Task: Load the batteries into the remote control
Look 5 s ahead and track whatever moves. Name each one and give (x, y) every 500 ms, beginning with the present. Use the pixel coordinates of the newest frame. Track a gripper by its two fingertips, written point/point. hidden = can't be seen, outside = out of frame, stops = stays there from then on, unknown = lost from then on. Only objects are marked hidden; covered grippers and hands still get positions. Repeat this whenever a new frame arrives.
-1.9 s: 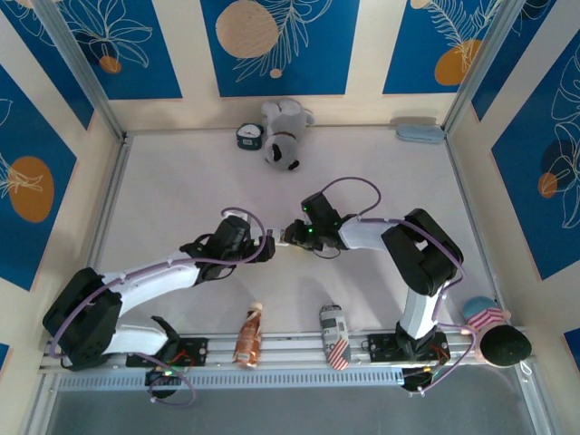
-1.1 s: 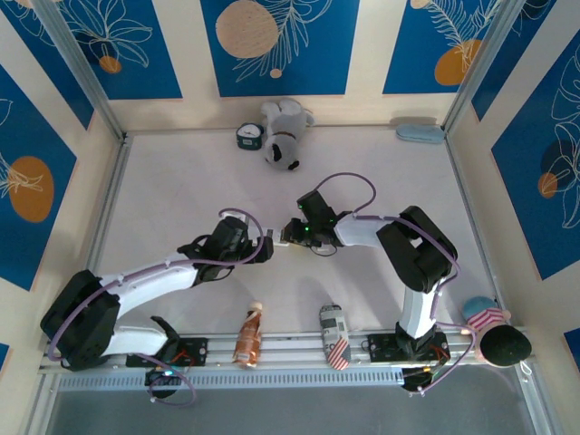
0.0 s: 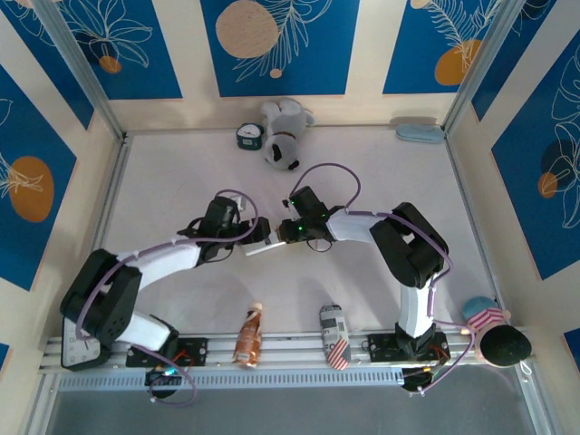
robot's left gripper: (245, 231)/(266, 226) (266, 219)/(268, 218) (275, 221)/(275, 221) (277, 223)/(277, 223) (276, 226)/(276, 226) (275, 216)/(275, 216) (278, 220)/(279, 220) (278, 223)/(279, 222) (278, 225)/(279, 224) stops

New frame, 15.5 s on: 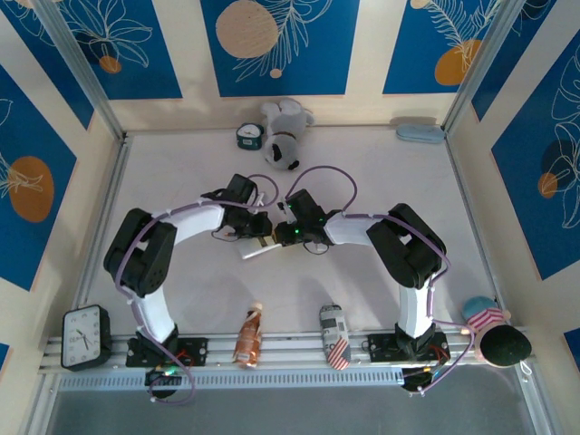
robot's left gripper: (268, 233)/(270, 233) (247, 242)/(251, 242) (246, 246)/(249, 245) (247, 247)/(250, 247) (248, 248)/(250, 248) (248, 248)/(251, 248) (248, 248)/(251, 248) (248, 247)/(251, 247) (230, 233)/(252, 231) (231, 259)/(242, 255) (248, 272)/(252, 271)
robot's right gripper: (278, 235)/(281, 235) (277, 237)/(282, 236) (281, 238)/(286, 237) (280, 237)/(285, 236) (279, 237)/(284, 235) (279, 237)/(284, 235) (280, 237)/(287, 234) (278, 233)/(286, 231) (278, 228)/(287, 227) (274, 232)/(284, 231) (267, 225)/(276, 224)

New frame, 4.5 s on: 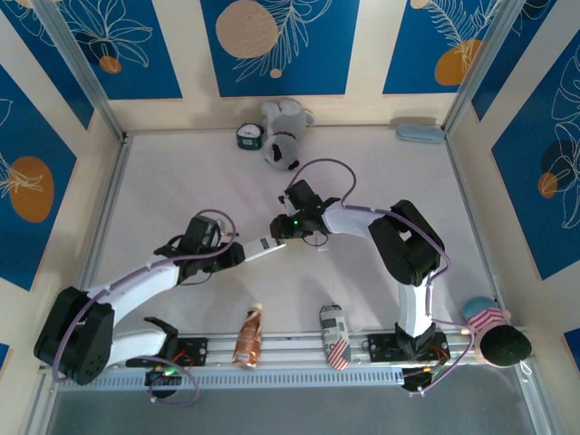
small battery: (276, 239) (276, 239) (277, 246) (274, 253) (271, 258) stops
robot's left gripper: (231, 258)/(242, 255) (247, 272)/(252, 270) (253, 256)/(257, 255) (254, 246)/(259, 245) (243, 257)/(248, 255) (246, 256)/(250, 255) (228, 230)/(243, 227) (218, 225)/(231, 221) (220, 236)/(227, 226) (225, 240)/(230, 231) (231, 238)/(236, 229)
robot's right gripper: (274, 232)/(285, 231) (267, 225)/(276, 224) (271, 232)/(279, 231) (276, 241)/(283, 241) (272, 249)/(279, 248) (273, 252)/(280, 251) (280, 239)/(289, 238) stops

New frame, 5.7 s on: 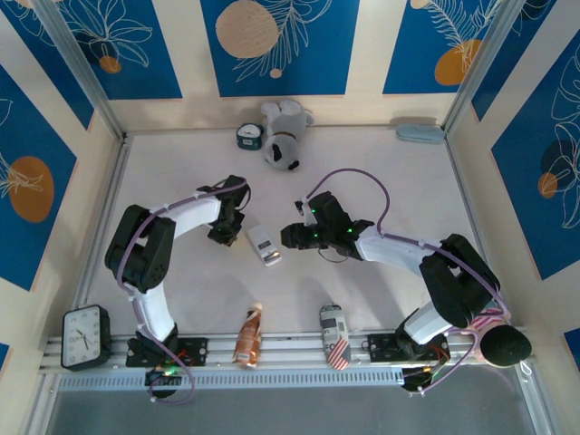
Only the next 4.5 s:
small battery: (271, 256) (271, 256) (271, 257) (270, 258) (269, 258) (261, 259) (257, 256) (257, 256) (257, 256) hidden
robot's left gripper: (231, 238)/(232, 236) (221, 230)/(222, 229) (228, 228)/(229, 228) (233, 233)/(235, 233) (232, 236)/(234, 236) (235, 236)/(237, 236) (234, 238)/(237, 238) (232, 245)/(235, 244) (247, 264)/(249, 262) (249, 258)/(251, 256)
robot's right gripper: (282, 237)/(291, 236) (283, 238)/(292, 237) (286, 237)/(295, 236) (284, 243)/(293, 242) (274, 256)/(283, 255) (264, 262)/(274, 260) (258, 266)/(267, 263) (272, 234)/(281, 233) (283, 240)/(293, 239) (281, 234)/(291, 233)

